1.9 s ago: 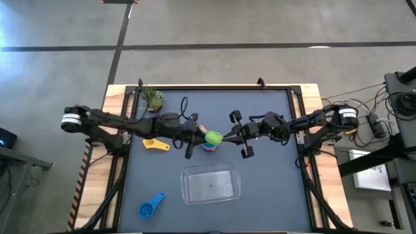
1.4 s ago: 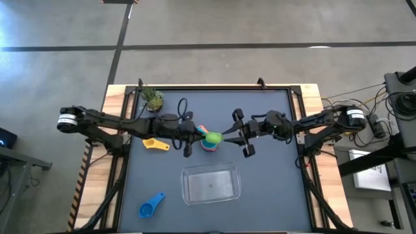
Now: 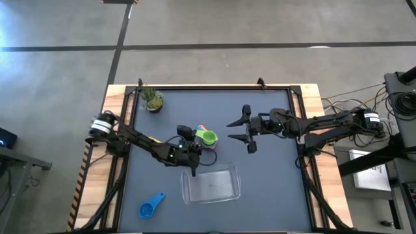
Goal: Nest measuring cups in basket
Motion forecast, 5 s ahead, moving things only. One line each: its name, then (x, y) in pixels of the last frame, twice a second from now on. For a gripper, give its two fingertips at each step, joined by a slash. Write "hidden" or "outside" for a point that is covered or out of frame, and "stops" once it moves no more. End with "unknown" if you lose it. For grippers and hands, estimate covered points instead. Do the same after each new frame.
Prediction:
blue measuring cup: (151, 205) (151, 205) (151, 205) (151, 205) (151, 205) (151, 205) (151, 205) (151, 205) (151, 205) (152, 202) (165, 184)
robot's left gripper: (196, 131)/(196, 131) (197, 131)/(197, 133) (191, 129)/(193, 135) (191, 133)/(193, 141) (188, 152)/(187, 159) (163, 172)/(164, 178) (149, 195)/(152, 202) (150, 199)/(153, 209) (143, 199)/(146, 208) (145, 201)/(145, 202) (156, 178)/(156, 178)

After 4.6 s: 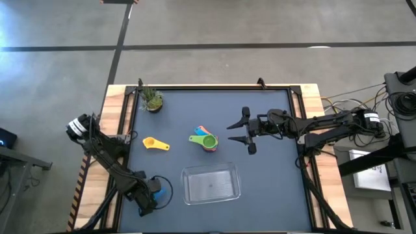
blue measuring cup: (153, 201) (167, 179) (182, 158) (197, 136) (203, 137) (209, 137) stops
robot's left gripper: (146, 197)/(146, 198) (159, 173)/(159, 173) (178, 149)/(178, 149) (197, 139)/(197, 139) (207, 139)/(207, 139) (206, 136)/(206, 137) (200, 130)/(203, 135) (193, 125)/(197, 130) (192, 135)/(194, 140) (192, 140)/(194, 145) (193, 137)/(195, 142)
robot's right gripper: (228, 137)/(227, 129) (228, 137)/(227, 129) (228, 137)/(227, 129) (228, 138)/(227, 130) (228, 138)/(227, 130) (228, 139)/(227, 131) (228, 139)/(227, 131) (232, 136)/(232, 129) (232, 138)/(232, 138) (223, 138)/(223, 138) (217, 130)/(217, 130)

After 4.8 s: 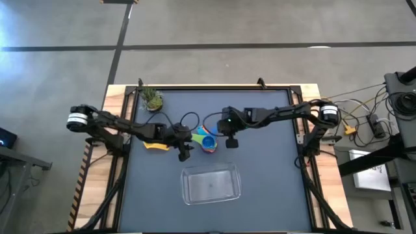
yellow measuring cup: (155, 144) (155, 144) (155, 144) (155, 144) (155, 144) (154, 145) (151, 149) (148, 152) (147, 154) (150, 150) (174, 136)
robot's left gripper: (192, 142)/(194, 148) (195, 131)/(197, 136) (198, 130)/(200, 135) (175, 128)/(179, 133) (153, 135)/(157, 141) (154, 136)/(159, 141) (159, 145)/(163, 150) (150, 148)/(154, 153) (152, 147)/(156, 151) (155, 148)/(155, 148) (176, 136)/(176, 136)
robot's right gripper: (220, 132)/(220, 132) (213, 129)/(213, 129) (208, 127)/(208, 127) (217, 124)/(217, 124) (228, 127)/(228, 127) stops

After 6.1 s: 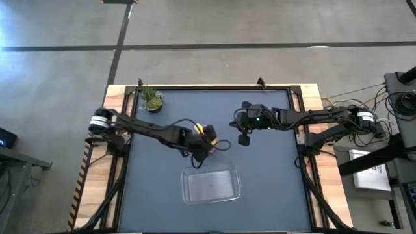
yellow measuring cup: (207, 136) (207, 138) (208, 140) (208, 139) (208, 138) (208, 138) (210, 136) (213, 134) stops
robot's left gripper: (206, 141)/(206, 141) (206, 144)/(205, 145) (204, 137)/(198, 143) (205, 129)/(197, 137) (209, 127)/(200, 134) (209, 127)/(201, 134) (204, 132)/(199, 137) (206, 130)/(203, 135) (205, 131)/(203, 135) (204, 134)/(203, 139) (201, 133)/(201, 135)
robot's right gripper: (230, 125)/(230, 125) (230, 125)/(230, 125) (229, 125)/(229, 125) (229, 125)/(229, 125) (231, 123)/(231, 123) (231, 122)/(231, 122) (231, 122)/(231, 122) (232, 123)/(232, 123) (233, 124)/(233, 124) (234, 122)/(234, 122) (241, 117)/(241, 117)

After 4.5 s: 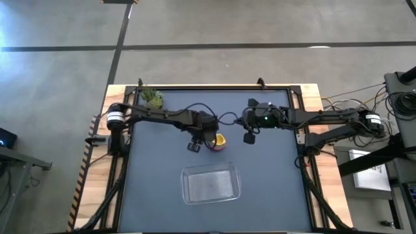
yellow measuring cup: (216, 136) (214, 135) (221, 115) stops
coral pink measuring cup: (215, 139) hidden hidden hidden hidden (198, 139) (199, 142) stops
purple measuring cup: (214, 142) (208, 146) (203, 145) (202, 148) (203, 152) (199, 143) (199, 144) stops
robot's left gripper: (204, 134)/(203, 139) (201, 133)/(201, 135) (198, 135)/(198, 136) (199, 136)/(199, 137) (193, 144)/(193, 145) (187, 134)/(187, 134) (186, 136)/(186, 138) (183, 138)/(181, 146) (179, 136)/(180, 144) (182, 136)/(184, 144) (185, 138)/(187, 147)
robot's right gripper: (234, 122)/(234, 122) (241, 117)/(241, 117) (241, 119)/(241, 119) (241, 119)/(241, 119) (241, 119)/(241, 119) (238, 116)/(238, 116) (238, 117)/(238, 117) (239, 118)/(239, 118) (240, 134)/(240, 132) (238, 145)/(238, 136) (234, 141)/(234, 132)

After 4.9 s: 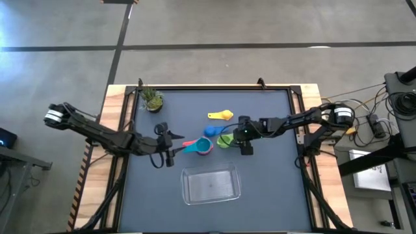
blue measuring cup: (215, 131) (215, 131) (215, 131) (215, 131) (215, 131) (209, 128) (206, 129) stops
robot's right gripper: (235, 142)/(235, 133) (233, 136)/(233, 132) (239, 137)/(239, 134) (231, 131)/(233, 126) (227, 132)/(229, 128) (220, 135)/(221, 131) (218, 133)/(219, 129) (222, 133)/(221, 127) (219, 131)/(217, 125) stops

